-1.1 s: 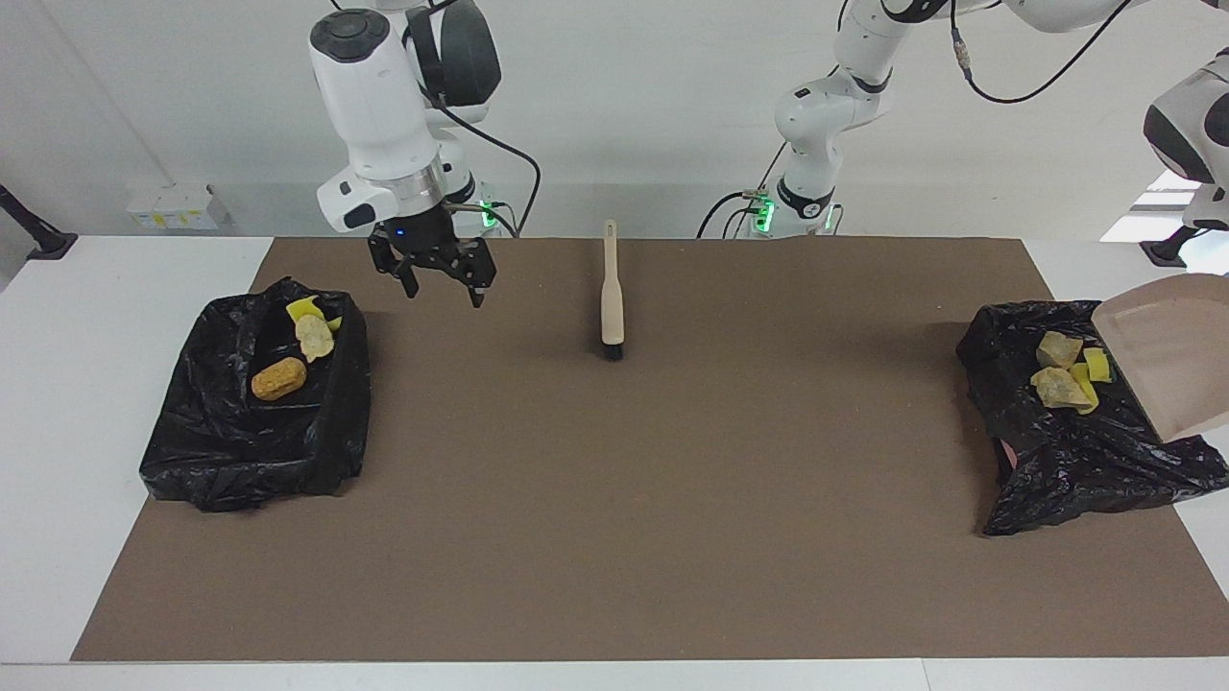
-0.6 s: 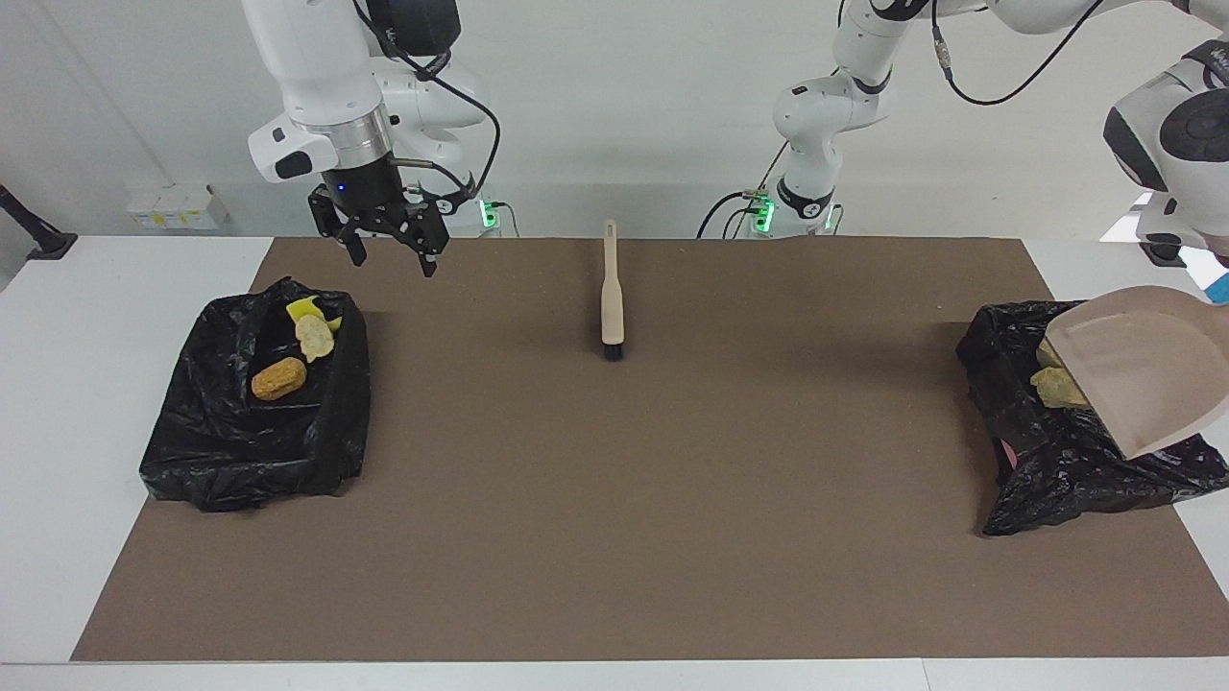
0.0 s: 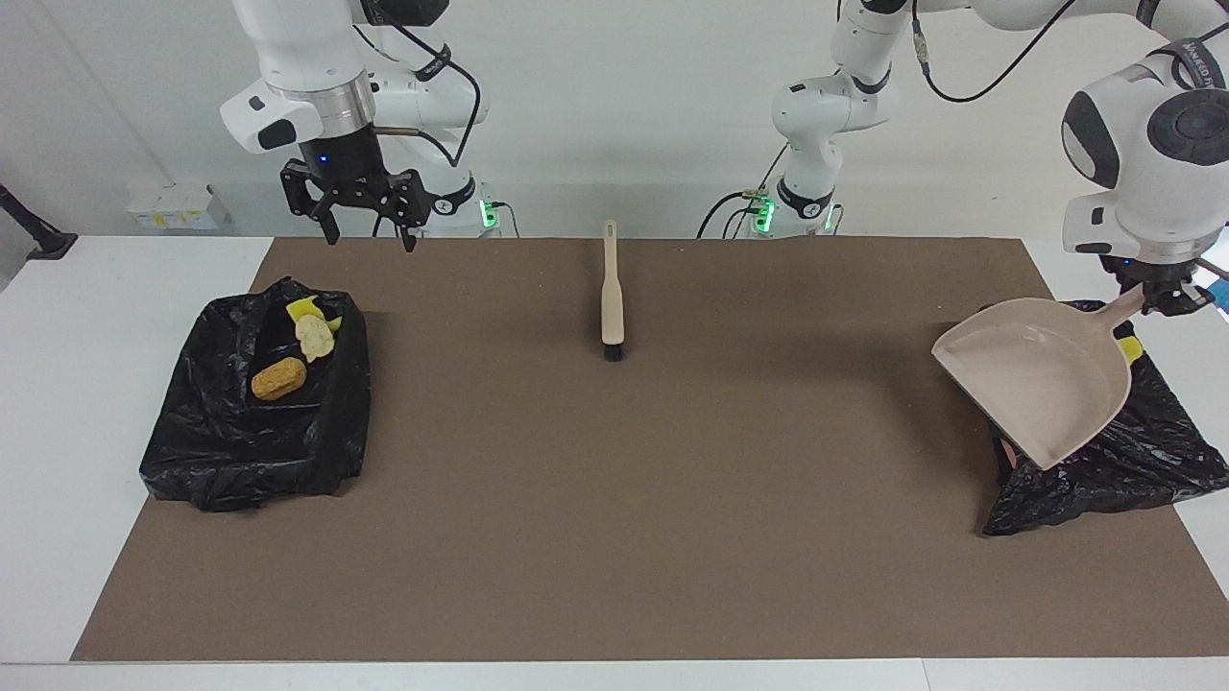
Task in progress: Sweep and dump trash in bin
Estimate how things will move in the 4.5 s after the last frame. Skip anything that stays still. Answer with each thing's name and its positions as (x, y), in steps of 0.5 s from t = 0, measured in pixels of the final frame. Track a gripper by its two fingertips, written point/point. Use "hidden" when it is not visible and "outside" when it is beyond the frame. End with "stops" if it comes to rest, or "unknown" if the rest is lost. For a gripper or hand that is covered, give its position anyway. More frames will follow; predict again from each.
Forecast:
beige dustpan: (1037, 374) (922, 384) (818, 397) (731, 416) (668, 437) (639, 459) (622, 468) stops
robot's left gripper: (1133, 292)/(1153, 306) (989, 301)/(1007, 313) (866, 314)/(884, 324) (744, 334)/(762, 341) (669, 353)/(686, 357) (644, 373)/(661, 377) (617, 382)/(657, 391) (687, 390)/(740, 395) (796, 406)/(849, 411) (908, 360)/(971, 364)

